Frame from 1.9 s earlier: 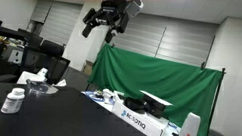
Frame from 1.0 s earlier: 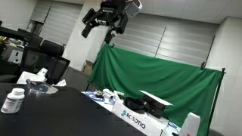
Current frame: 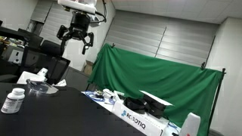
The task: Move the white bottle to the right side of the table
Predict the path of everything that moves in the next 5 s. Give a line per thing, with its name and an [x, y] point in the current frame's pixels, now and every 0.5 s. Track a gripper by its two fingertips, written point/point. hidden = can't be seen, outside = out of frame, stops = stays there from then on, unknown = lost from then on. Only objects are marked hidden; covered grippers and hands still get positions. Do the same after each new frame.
black two-finger gripper: [61, 52]/[83, 54] [46, 54]/[71, 57] [31, 55]/[58, 61] [32, 59]/[58, 65] [34, 63]/[59, 68] [34, 68]/[58, 72] [22, 71]/[48, 77] [14, 77]/[38, 82] [9, 80]/[35, 85] [4, 84]/[32, 89] [3, 88]/[28, 92]

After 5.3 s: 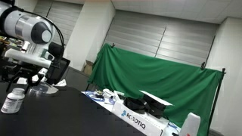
white pill bottle: [13, 101] [18, 101] [35, 101] [61, 102] [84, 108] [94, 110] [98, 116] [107, 126] [116, 132] [119, 134] [119, 134]
black two-finger gripper: [7, 91]/[25, 94] [15, 92]/[28, 94] [31, 91]/[44, 92] [57, 90]/[70, 92] [81, 93]/[95, 96] [92, 95]/[106, 98] [97, 101]/[110, 104] [106, 111]/[117, 114] [115, 118]/[124, 120] [118, 123]/[127, 126] [119, 120]/[130, 123]

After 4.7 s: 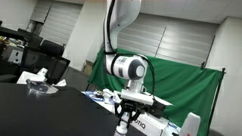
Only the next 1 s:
black two-finger gripper: [118, 125]/[127, 128] [119, 114]/[132, 118] [120, 103]/[136, 108]

